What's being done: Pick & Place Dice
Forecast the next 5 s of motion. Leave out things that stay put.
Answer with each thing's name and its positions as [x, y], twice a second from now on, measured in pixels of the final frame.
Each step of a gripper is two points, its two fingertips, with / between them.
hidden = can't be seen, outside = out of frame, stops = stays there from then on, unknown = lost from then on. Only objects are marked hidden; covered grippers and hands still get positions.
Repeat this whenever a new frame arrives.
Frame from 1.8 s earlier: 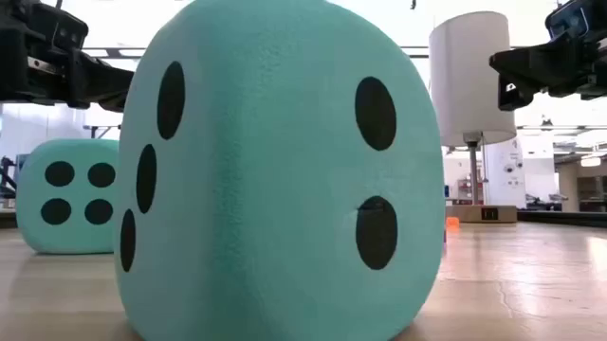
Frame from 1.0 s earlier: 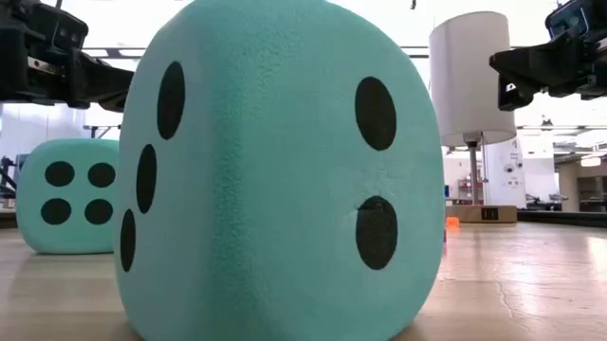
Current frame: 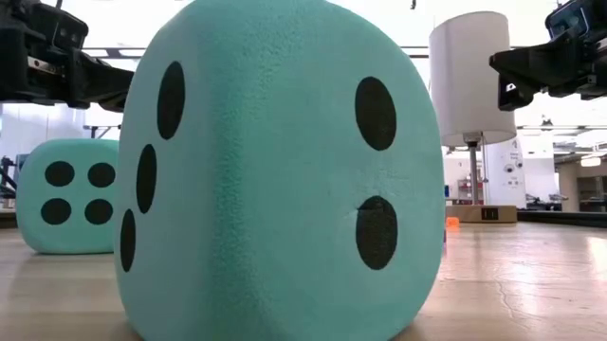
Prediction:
robot's left gripper: [149, 83]/[147, 82] [149, 82]/[147, 82] [148, 83]/[147, 82] [148, 83]/[147, 82] [149, 83]/[147, 82] [149, 83]/[147, 82] [149, 82]/[147, 82] [148, 82]/[147, 81] [136, 26]/[134, 24] [151, 24]/[149, 21] [156, 2]/outside
robot's right gripper: [494, 61]/[490, 63] [494, 61]/[490, 63] [497, 57]/[494, 59] outside outside outside outside outside stops

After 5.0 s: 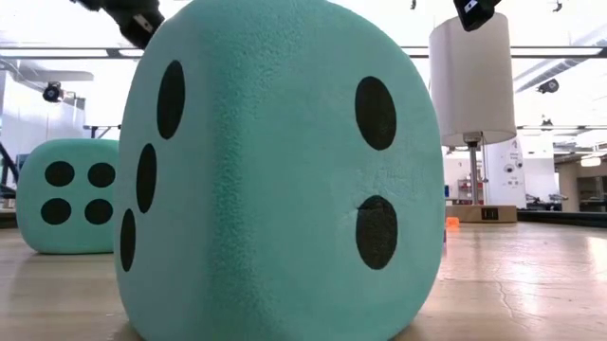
robot's left gripper: [156, 2]/outside outside [115, 36]/[111, 32] [123, 30]/[119, 26] [127, 31]/[124, 27] [133, 43]/[132, 39] [125, 66]/[123, 64] [122, 75]/[120, 72] [117, 82]/[115, 79] [118, 84]/[114, 77] [122, 118]/[90, 90]

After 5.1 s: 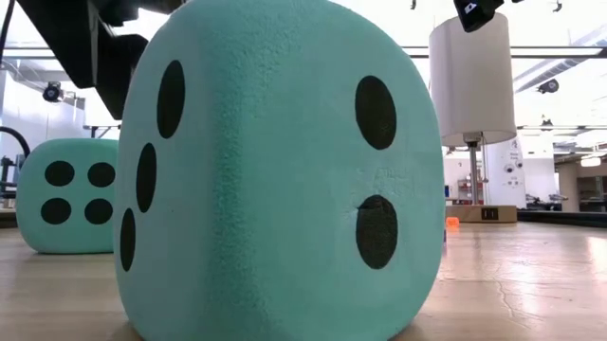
robot's left gripper: [123, 123]/[88, 92] [127, 144]/[88, 120] [134, 146]/[104, 124] [134, 150]/[105, 130] [123, 170]/[87, 147] [127, 149]/[93, 117] [127, 156]/[91, 132] [135, 146]/[102, 123] [130, 161]/[87, 141] [129, 163]/[86, 144] [125, 176]/[80, 161]

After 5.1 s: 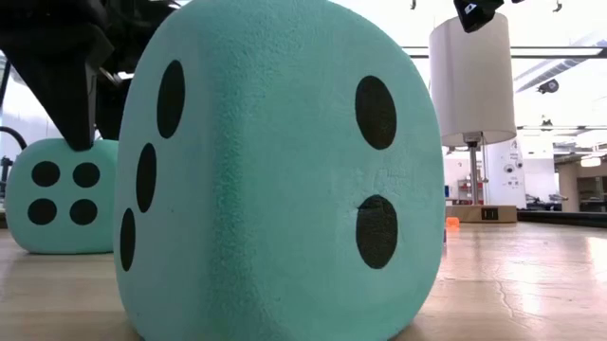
teal foam die: [69, 196] [69, 196] [68, 196] [67, 196] [72, 189] [102, 152] hidden hidden hidden hidden hidden
robot's left gripper: [124, 177]/[80, 163] [122, 178]/[80, 165] [119, 177]/[77, 163] [119, 176]/[80, 163] [124, 162]/[92, 146] [143, 132]/[127, 113] [172, 115]/[187, 100] [164, 116]/[189, 108] [148, 135]/[178, 135] [130, 161]/[163, 163] [133, 170]/[167, 170]

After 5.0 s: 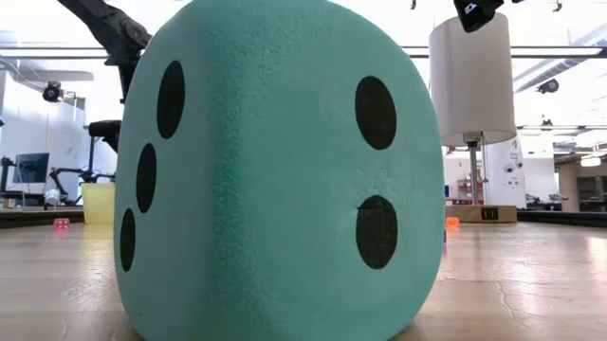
robot's right gripper: outside outside outside outside outside outside outside outside outside [352, 34]/[351, 36] [330, 37]/[330, 39]

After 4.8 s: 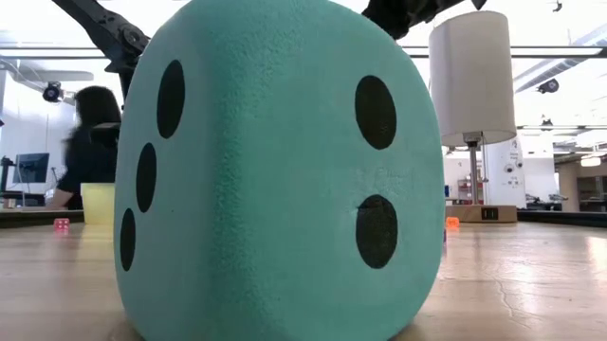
robot's right gripper: [336, 40]/[336, 42] [331, 38]/[330, 40] [326, 39]/[326, 41] [307, 56]/[307, 58] [301, 51]/[301, 53] stops

